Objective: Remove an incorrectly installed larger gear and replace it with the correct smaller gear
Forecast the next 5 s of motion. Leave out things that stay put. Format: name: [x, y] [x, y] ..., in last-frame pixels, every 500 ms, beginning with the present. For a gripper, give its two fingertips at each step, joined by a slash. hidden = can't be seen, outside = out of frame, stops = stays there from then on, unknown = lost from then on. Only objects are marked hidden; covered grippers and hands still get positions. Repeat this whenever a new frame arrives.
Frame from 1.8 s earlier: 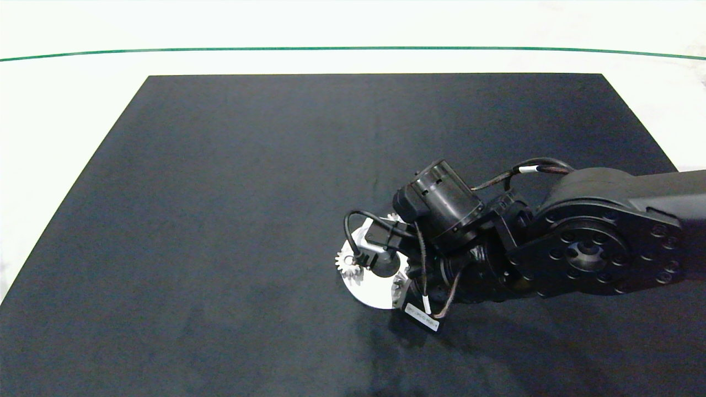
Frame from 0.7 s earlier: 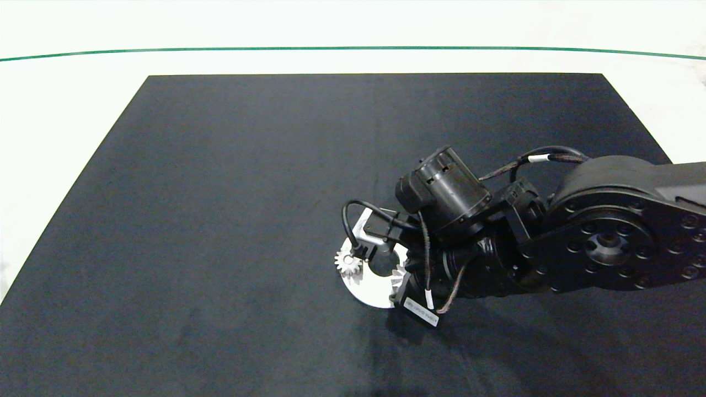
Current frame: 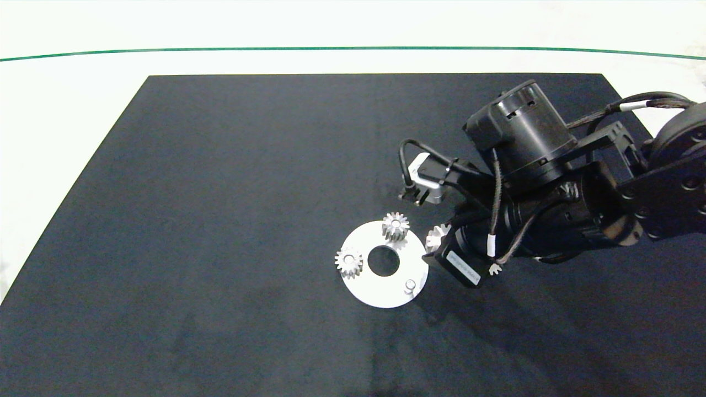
shiny silver gear: [440, 239] [496, 210] [506, 218] hidden hidden hidden [514, 228] stops
robot's right gripper: [425, 250]/[437, 231] [484, 213]/[498, 200] [498, 217]/[513, 205] [485, 240]/[525, 205] [481, 238]/[520, 202] [457, 255]/[494, 210] [452, 282]/[488, 236] [466, 286]/[503, 241] [472, 285]/[506, 245] [474, 271]/[504, 240] [474, 272]/[499, 247]

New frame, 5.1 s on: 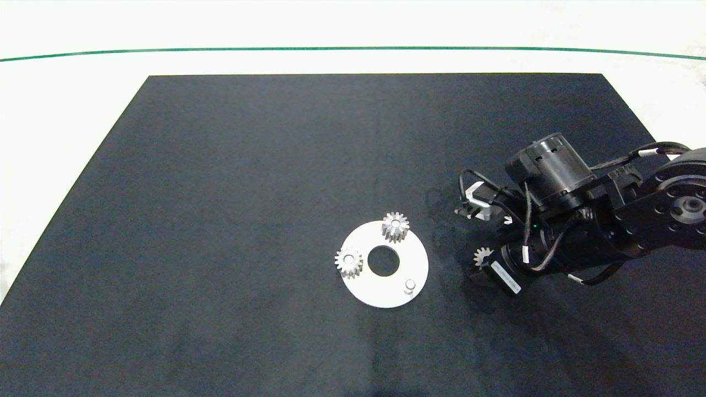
dull grey gear: [488, 262] [488, 262] [488, 262] [484, 263] [471, 259] [454, 265] [438, 274] [421, 276] [416, 279] [411, 281] [410, 282]
robot's right gripper: [475, 271]/[497, 248] [476, 269]/[493, 252] [479, 266]/[490, 255] [481, 266]/[487, 259] [470, 260]/[477, 253] [446, 272]/[452, 262] [435, 279]/[440, 270] [418, 279]/[424, 269] [413, 282]/[419, 272] [407, 284]/[413, 275] [407, 284]/[413, 275]

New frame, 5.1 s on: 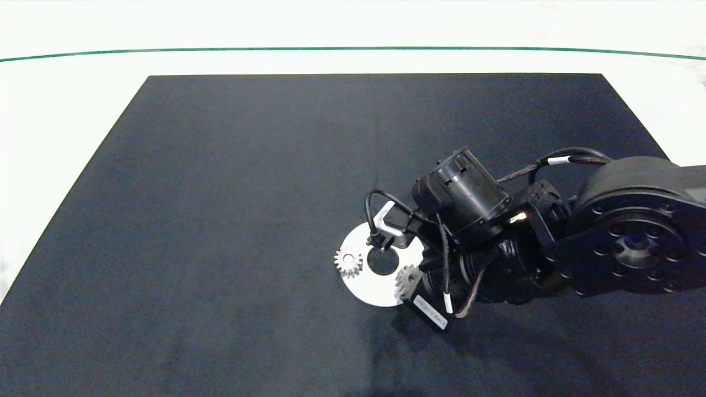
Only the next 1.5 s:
robot's right gripper: [407, 284]/[413, 275] [391, 311]/[426, 256] [391, 311]/[427, 256] [419, 283]/[465, 231]

